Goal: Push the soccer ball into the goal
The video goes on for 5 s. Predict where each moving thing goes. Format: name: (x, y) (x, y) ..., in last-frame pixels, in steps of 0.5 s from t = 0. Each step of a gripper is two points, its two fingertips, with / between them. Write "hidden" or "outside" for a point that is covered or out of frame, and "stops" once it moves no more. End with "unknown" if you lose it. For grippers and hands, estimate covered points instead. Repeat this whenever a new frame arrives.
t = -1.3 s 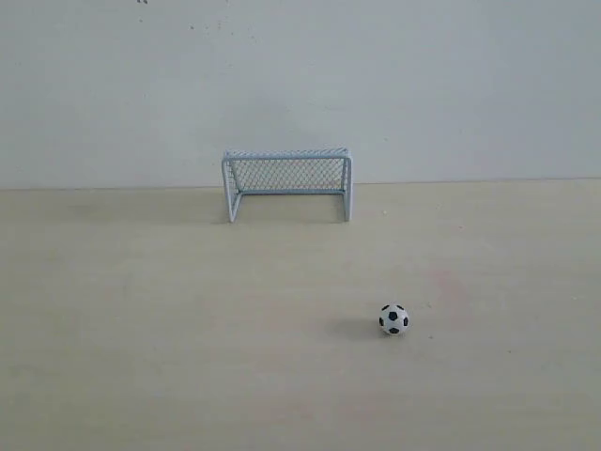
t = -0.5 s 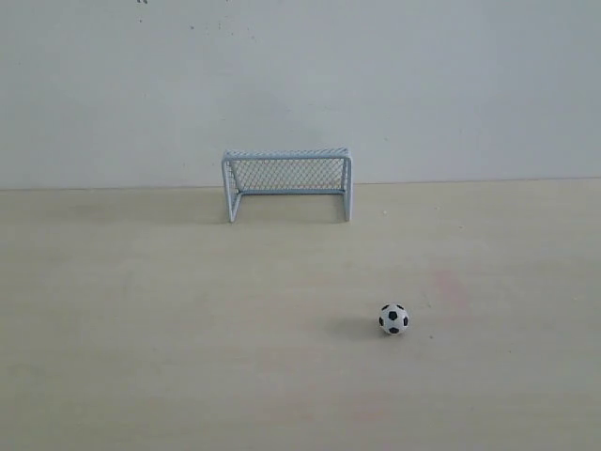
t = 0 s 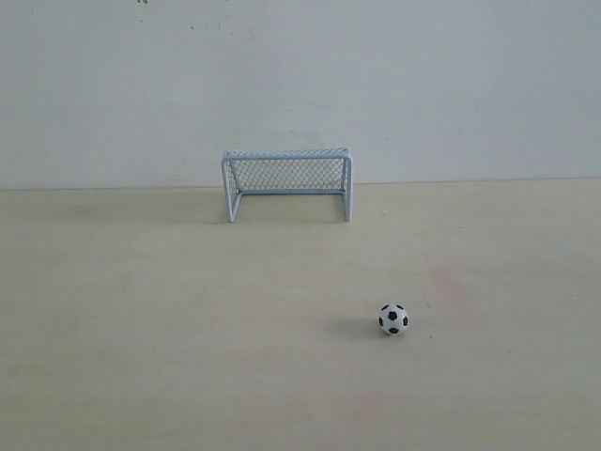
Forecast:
robot's right gripper: outside outside outside outside (545, 257)/(545, 256) (468, 322)/(468, 322) (470, 339)/(469, 339) (470, 347)/(469, 346) (463, 345)/(463, 345) (424, 320)/(424, 320) (420, 319)/(420, 318)

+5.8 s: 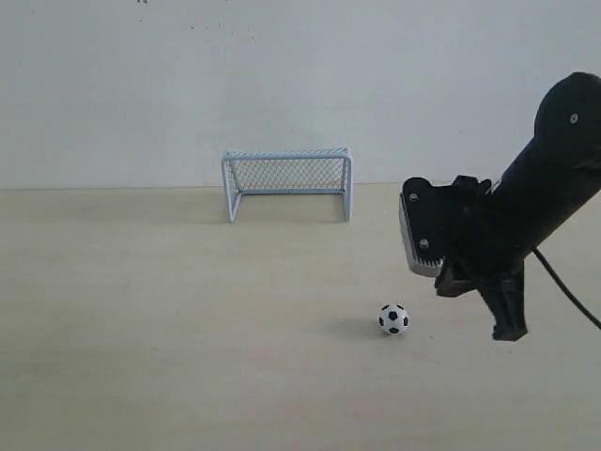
black and white soccer ball: (393, 319) (393, 319) (393, 319) (393, 319) (393, 319) (393, 319) (393, 319) (346, 280) (285, 210) (312, 196) (330, 199)
robot's right gripper: (437, 295)/(437, 295) (489, 302)/(489, 302) (441, 331)/(440, 331) (420, 338)/(419, 338) (425, 339)/(425, 338) (425, 337)/(425, 337) (411, 340)/(411, 339) (443, 356)/(443, 356) (385, 260)/(385, 259) (503, 225)/(502, 224) (573, 282)/(573, 282)

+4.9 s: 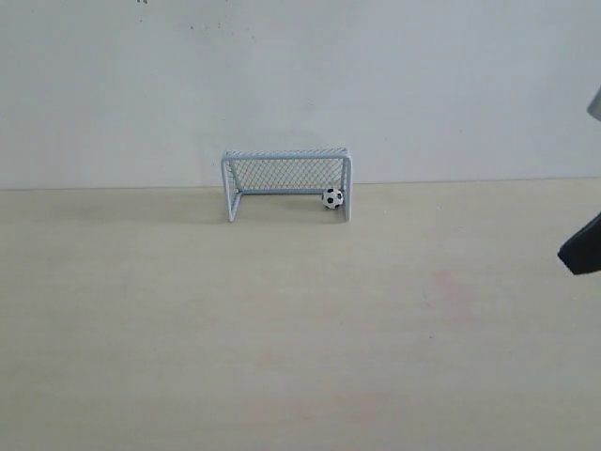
black and white soccer ball: (332, 198) (320, 204) (302, 209) (282, 214) (256, 221) (224, 226) (185, 235) (145, 248) (113, 259) hidden hidden
robot's right gripper: (567, 255)/(567, 255) (575, 289)/(575, 289) outside outside outside outside outside outside outside stops

